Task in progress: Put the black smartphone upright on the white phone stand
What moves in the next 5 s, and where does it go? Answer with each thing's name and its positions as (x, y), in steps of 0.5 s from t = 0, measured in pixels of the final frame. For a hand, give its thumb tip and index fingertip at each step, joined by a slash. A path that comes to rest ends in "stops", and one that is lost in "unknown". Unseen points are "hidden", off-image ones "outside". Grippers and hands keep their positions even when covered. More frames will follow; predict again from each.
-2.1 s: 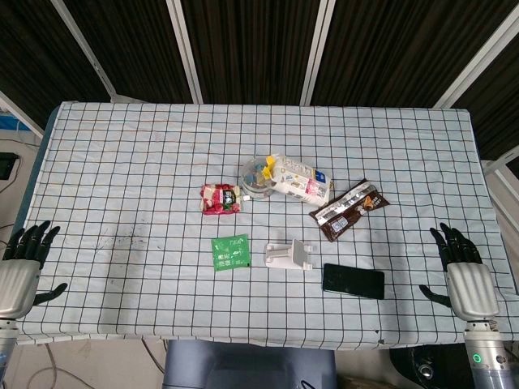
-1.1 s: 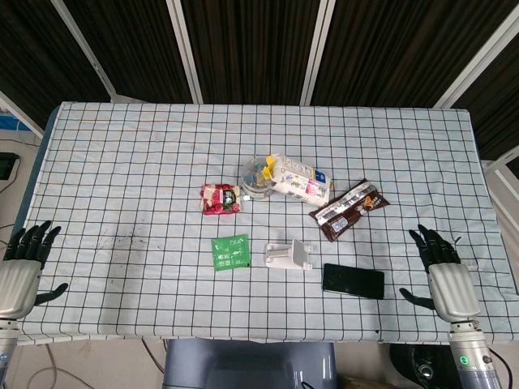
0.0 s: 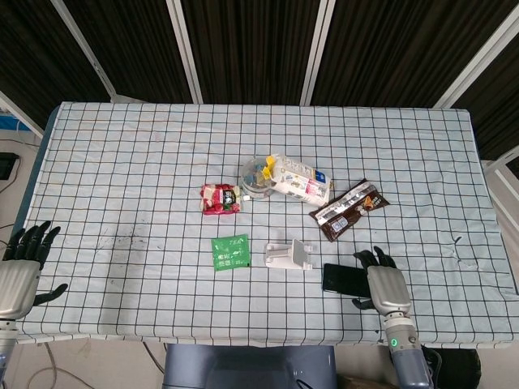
black smartphone: (354, 281) (354, 281) (354, 281) (353, 281) (353, 280) (354, 280) (355, 280) (356, 281) (357, 281) (357, 273) (346, 260)
right robot hand: (353, 300)/(354, 254) (355, 302)/(357, 262) (349, 299)/(352, 263) (343, 297)/(346, 262) (344, 296)/(347, 264) (345, 295)/(348, 264) (346, 295)/(349, 265) (347, 296)/(350, 266) (350, 296)/(353, 266) (352, 288)/(356, 257) (340, 276)/(346, 244)

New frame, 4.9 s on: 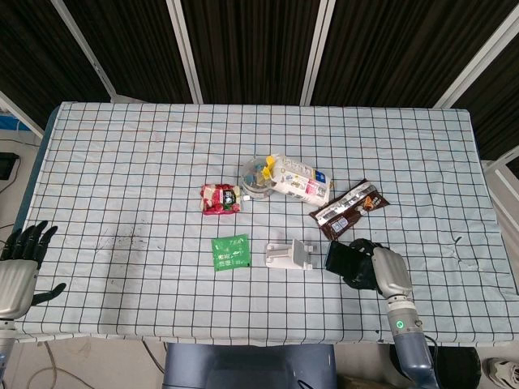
black smartphone: (349, 262) (331, 251) (308, 242) (300, 242) (303, 241) (299, 243) stops
right robot hand: (344, 278)/(350, 246) (324, 267)/(331, 233) (303, 259)/(307, 226) (294, 258)/(298, 226) (298, 254)/(302, 224) (294, 259)/(297, 227) stops

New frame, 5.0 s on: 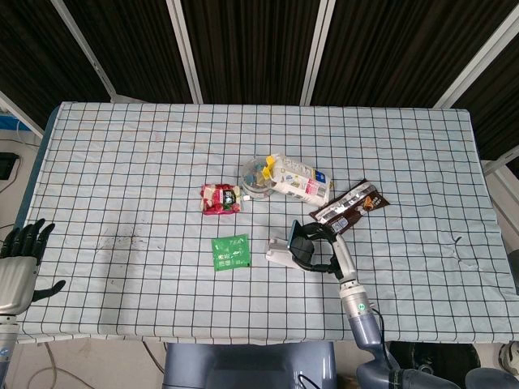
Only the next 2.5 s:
right robot hand: (293, 258)/(299, 229) (293, 259)/(299, 230) (292, 262)/(298, 230) (292, 264)/(300, 227) (293, 264)/(315, 212) (319, 267)/(344, 213)

